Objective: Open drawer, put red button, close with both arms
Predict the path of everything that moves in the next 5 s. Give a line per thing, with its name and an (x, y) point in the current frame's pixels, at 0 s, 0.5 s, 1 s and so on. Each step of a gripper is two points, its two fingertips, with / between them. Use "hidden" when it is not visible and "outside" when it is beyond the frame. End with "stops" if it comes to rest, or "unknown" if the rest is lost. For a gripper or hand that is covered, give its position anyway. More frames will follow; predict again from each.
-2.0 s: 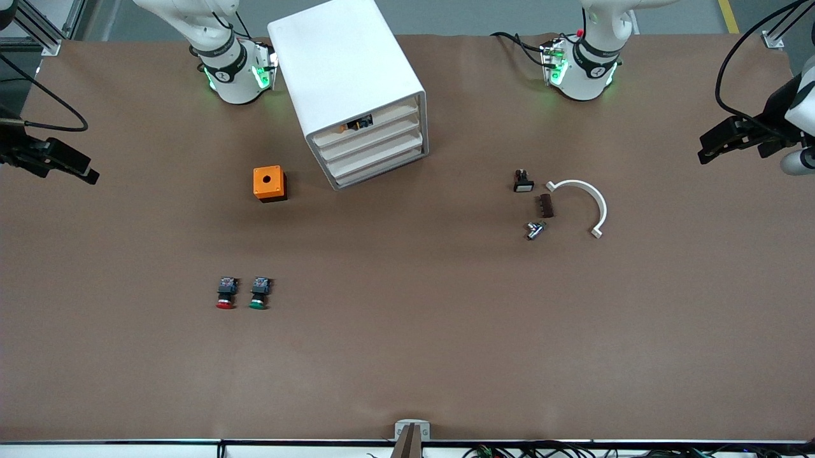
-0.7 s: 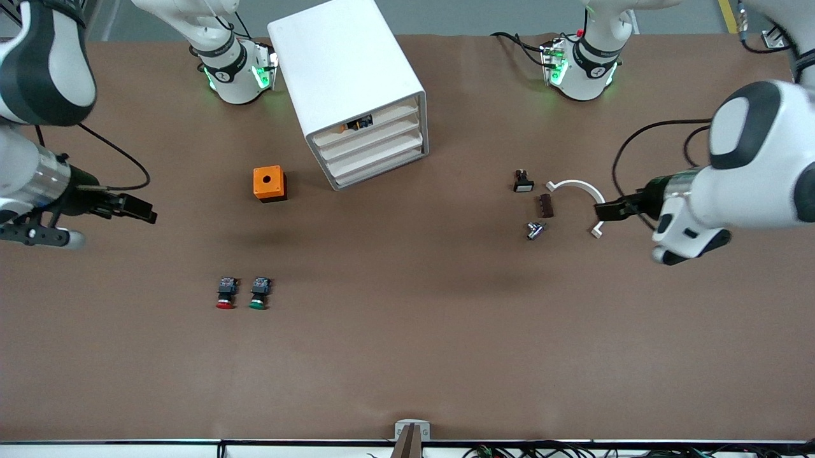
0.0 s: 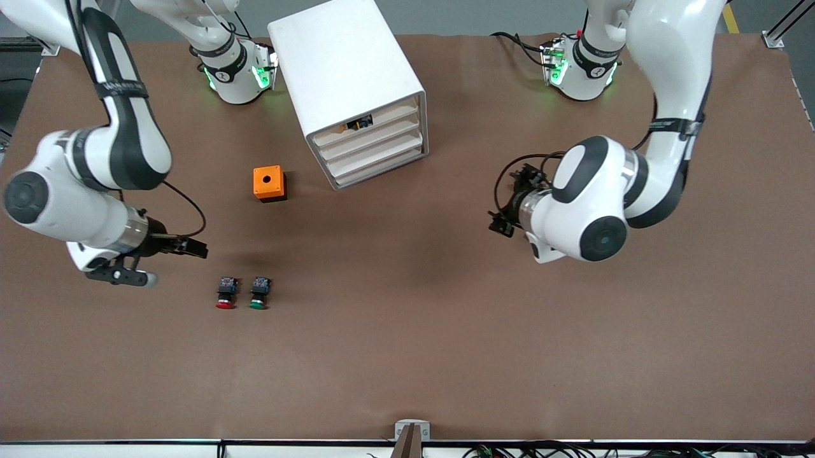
red push button: (227, 293) (227, 293) (227, 293) (227, 293) (226, 293) (225, 294) (223, 293) (220, 285) (213, 276) (215, 268) (219, 261)
white drawer: (358, 108) (358, 108) (358, 108) (358, 108) (360, 112) (369, 133) (376, 147) (379, 154) stops
robot's left gripper: (493, 212)/(513, 177) (440, 188)/(447, 153) (415, 175)/(412, 152) (395, 148)/(391, 132) (387, 134)/(387, 130) (401, 164)/(401, 160) (407, 175)/(406, 171) (413, 185)/(412, 181) (417, 200)/(414, 183) (451, 228)/(448, 201) (485, 228)/(483, 198)
robot's right gripper: (168, 249)/(203, 254) (199, 269)/(231, 274) (212, 276)/(242, 282) (216, 277)/(244, 282) (223, 276)/(240, 280) (224, 279)/(236, 282) (220, 279)/(232, 282) (220, 265)/(234, 268) (215, 255)/(229, 260) (220, 246)/(234, 253) (229, 236)/(242, 245)

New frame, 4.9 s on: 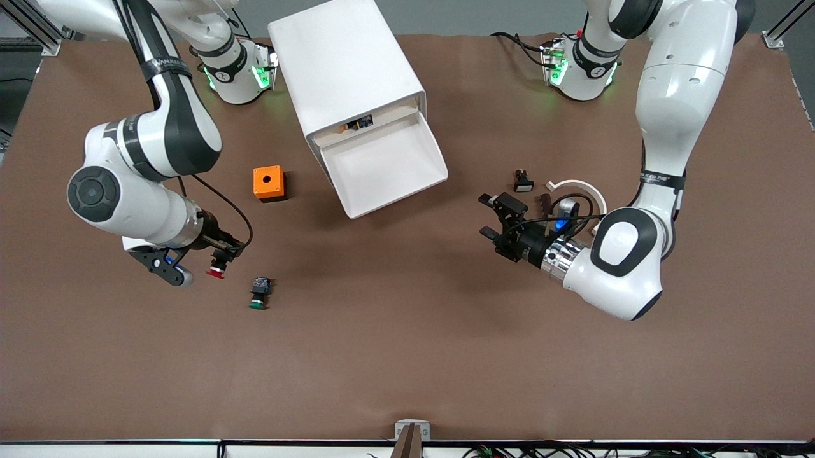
red push button: (219, 262) (222, 255) (228, 250) (252, 240) (276, 228) (302, 213) (338, 195) (361, 190) (371, 191) stops
robot's left gripper: (481, 227)/(480, 198) (504, 231)/(500, 200) (528, 236)/(522, 203) (548, 244)/(546, 208) (545, 252)/(548, 215) (534, 257)/(544, 220) (531, 272)/(541, 234) (525, 280)/(539, 243) (510, 274)/(530, 241) (497, 276)/(518, 244) (471, 271)/(493, 241)
robot's right gripper: (228, 238)/(241, 246) (233, 230)/(245, 240) (240, 226)/(252, 237) (266, 216)/(277, 228) (289, 205)/(300, 218) (314, 192)/(323, 205) (355, 174)/(363, 188) (380, 174)/(386, 188) (390, 177)/(395, 190) (390, 177)/(395, 192) (385, 172)/(396, 203)

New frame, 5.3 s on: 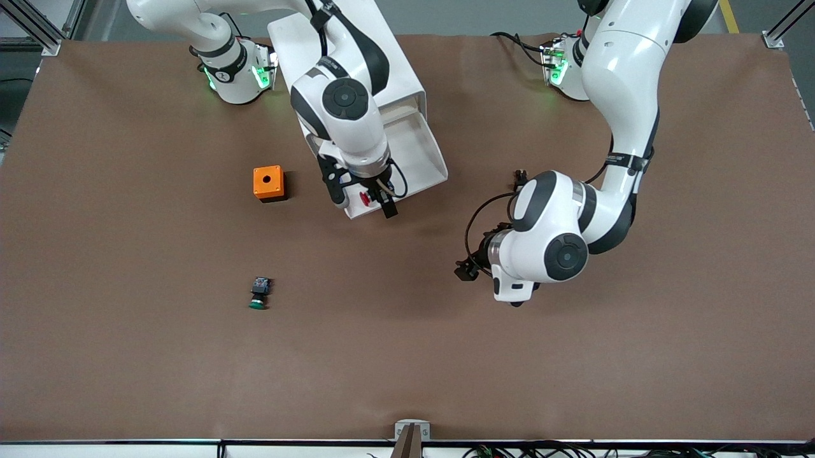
red push button: (377, 192) (377, 192) (377, 192) (376, 191) (364, 168) (354, 142) stops
white drawer: (381, 159) (381, 159) (381, 159) (380, 158) (369, 135) (358, 109) stops
robot's left gripper: (459, 264)/(484, 237) (433, 251)/(462, 231) (411, 236)/(442, 219) (398, 214)/(429, 198) (378, 185)/(409, 170) (361, 157)/(392, 146) (370, 182)/(402, 169) (445, 256)/(478, 235) (555, 285)/(590, 258) (659, 242)/(702, 218) (713, 180)/(765, 165)
robot's right gripper: (376, 180)/(390, 211) (335, 188)/(362, 214) (290, 202)/(321, 225) (229, 218)/(269, 230) (177, 226)/(220, 231) (126, 215)/(172, 217) (91, 199)/(139, 202) (74, 176)/(123, 180) (76, 166)/(126, 169) (77, 168)/(126, 171) (67, 174)/(116, 179)

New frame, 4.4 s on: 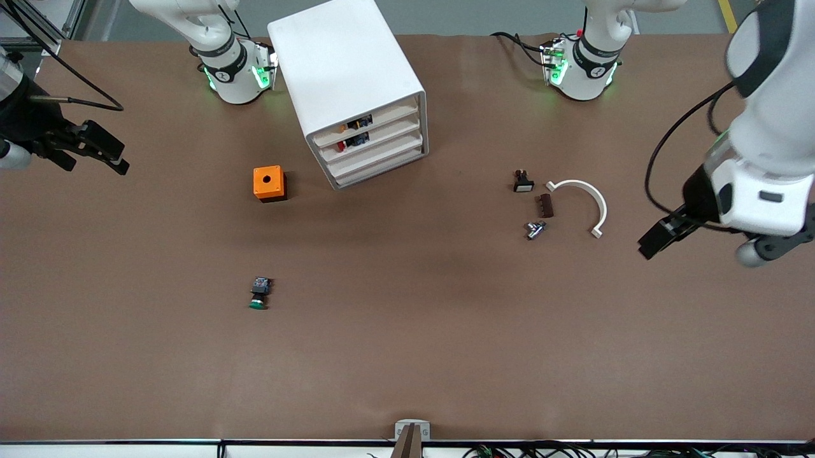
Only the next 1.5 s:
robot's left gripper: (645, 254)/(686, 228) (708, 190)/(760, 174) (709, 150)/(760, 137) (695, 149)/(746, 137)
robot's right gripper: (77, 168)/(126, 171) (70, 172)/(119, 177) (62, 187)/(111, 192) (64, 189)/(113, 194)

